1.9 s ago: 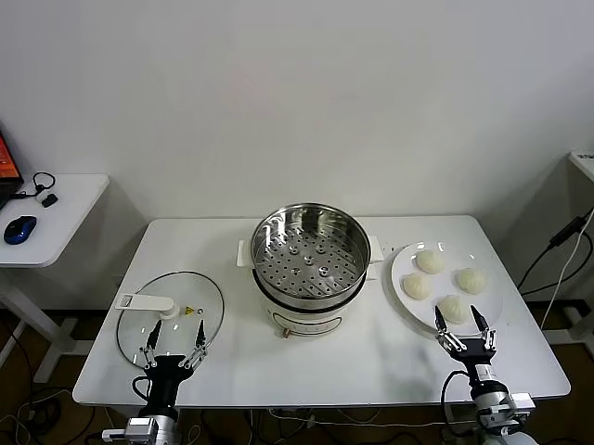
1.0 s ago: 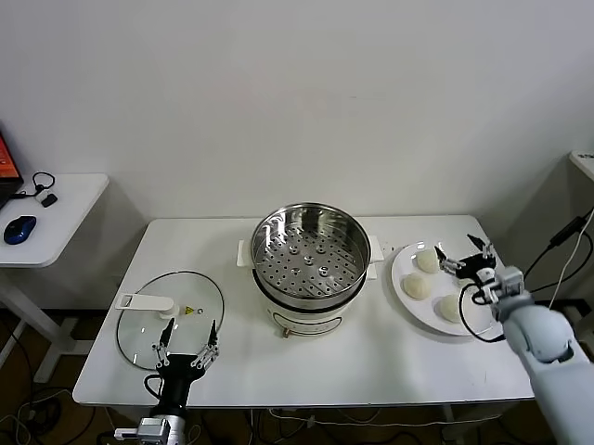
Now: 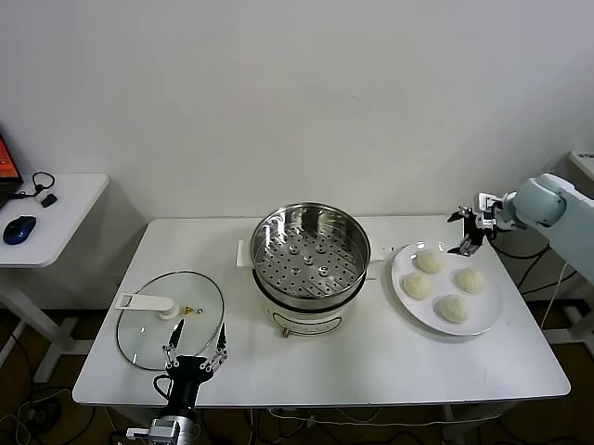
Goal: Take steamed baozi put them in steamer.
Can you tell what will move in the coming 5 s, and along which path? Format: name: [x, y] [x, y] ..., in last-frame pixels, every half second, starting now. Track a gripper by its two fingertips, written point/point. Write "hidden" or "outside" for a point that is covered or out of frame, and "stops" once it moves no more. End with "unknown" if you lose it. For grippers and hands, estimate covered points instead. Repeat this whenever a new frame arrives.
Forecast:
white baozi: [430, 261] [430, 261] [430, 261] [430, 261] [430, 261] [429, 259] [427, 243] [408, 221] [365, 221] [321, 221] [313, 227]
robot's right gripper: [451, 225]/[451, 255] [439, 229]/[446, 257] [435, 243]/[444, 269] [429, 247]/[436, 273] [428, 249]/[433, 276] [427, 250]/[431, 272] [431, 233]/[437, 254] [391, 183]/[404, 205] [332, 189]/[355, 207] [298, 214]/[324, 226] [299, 223]/[325, 232]

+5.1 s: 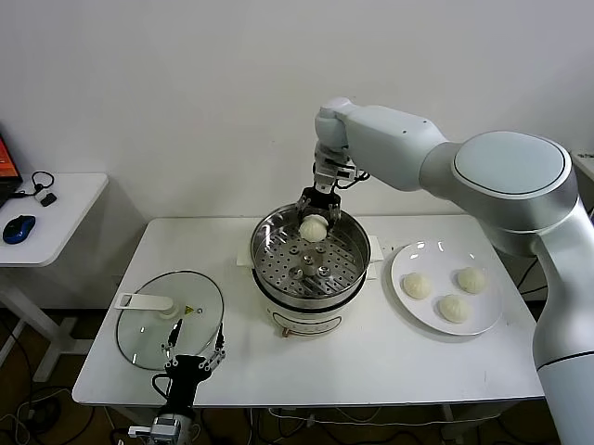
robot's left gripper: [182, 319]/[221, 324] [183, 319]/[222, 323] [182, 319]/[221, 323] [183, 320]/[223, 325] [187, 320]/[226, 326] [187, 322]/[225, 327] [184, 326]/[223, 331] [181, 330]/[220, 336] stops
robot's right gripper: [298, 224]/[325, 232] [296, 224]/[322, 234] [290, 221]/[321, 234] [310, 196]/[342, 212] [361, 188]/[393, 208] [410, 210]/[425, 240] [421, 241]/[430, 270] [415, 259]/[424, 287] [412, 267]/[422, 294] stops

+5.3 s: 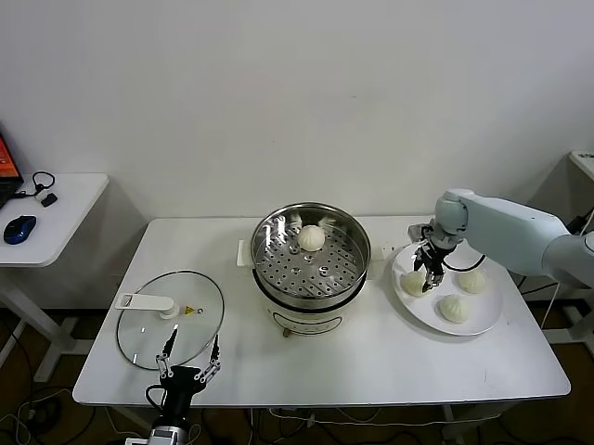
white baozi: [416, 284] [418, 272] [403, 236] [346, 209] [291, 227] [281, 246] [281, 254] [280, 261] stops
robot's right gripper: [416, 269]/[423, 289] [419, 261]/[425, 279] [400, 218]/[406, 237] [342, 193]/[347, 214] [292, 214]/[295, 235] [281, 232]/[283, 252] [280, 238]/[282, 258] [283, 230]/[286, 260] [322, 214]/[327, 244] [389, 215]/[400, 245] [431, 246]/[446, 276]

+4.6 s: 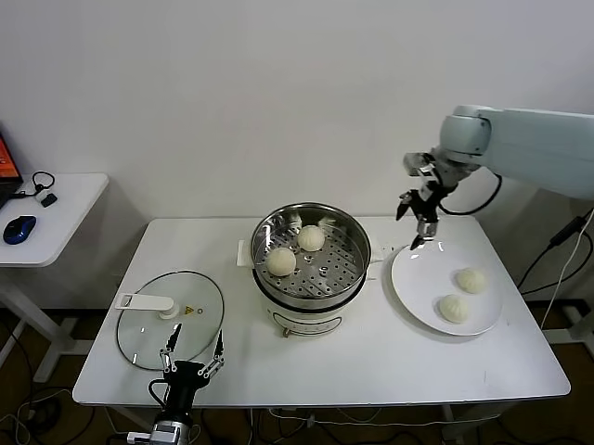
white baozi: [454, 309] [454, 309] [454, 309] [454, 309] [454, 309] [453, 307] [449, 293] [427, 256] [383, 248] [339, 239] [328, 256]
robot's right gripper: [400, 219]/[412, 248] [436, 254]/[452, 284] [452, 276]/[468, 307] [451, 283]/[466, 313] [450, 291]/[465, 320] [451, 295]/[460, 317] [448, 284]/[457, 303] [428, 234]/[439, 253] [372, 200]/[391, 217] [327, 229]/[352, 240] [311, 257]/[338, 265]

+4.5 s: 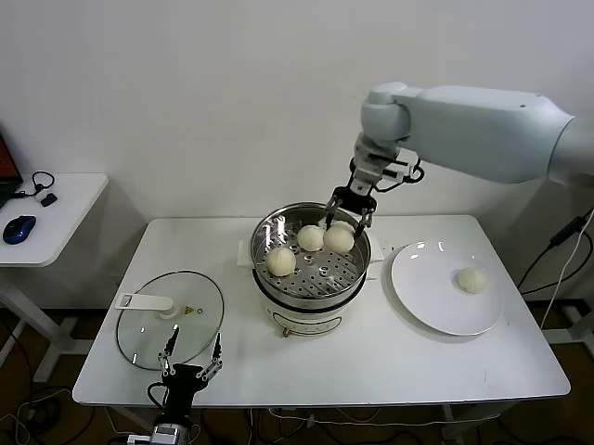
white baozi: [339, 239] [328, 256] [317, 272] [313, 279] stops
white baozi: [471, 280] [471, 280] [471, 280] [471, 280] [471, 280] [471, 280] [471, 280] [471, 280] [471, 280] [473, 279] [459, 257]
robot's right gripper: [327, 229]/[352, 240] [311, 257]/[338, 265] [300, 271]/[327, 278] [296, 257]/[332, 269] [361, 222]/[392, 243] [439, 226]/[463, 252] [465, 242]/[485, 270] [469, 255]/[487, 282] [468, 264]/[485, 292] [468, 270]/[480, 291] [468, 259]/[479, 278]

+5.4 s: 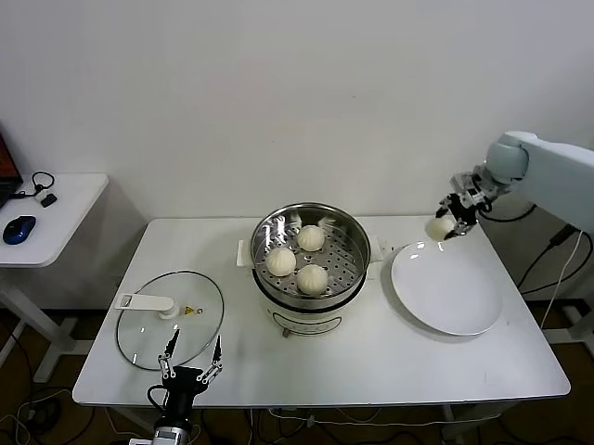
white baozi: [439, 228] [379, 203] [343, 223] [337, 239] [339, 253] [340, 259] stops
robot's right gripper: [440, 221]/[449, 240] [384, 191]/[389, 213] [343, 207]/[347, 230] [333, 228]/[337, 250] [338, 237]/[344, 261] [339, 224]/[345, 255] [346, 185]/[342, 217] [372, 145]/[350, 175] [401, 140]/[362, 158] [462, 211]/[419, 213] [469, 308]/[426, 304]

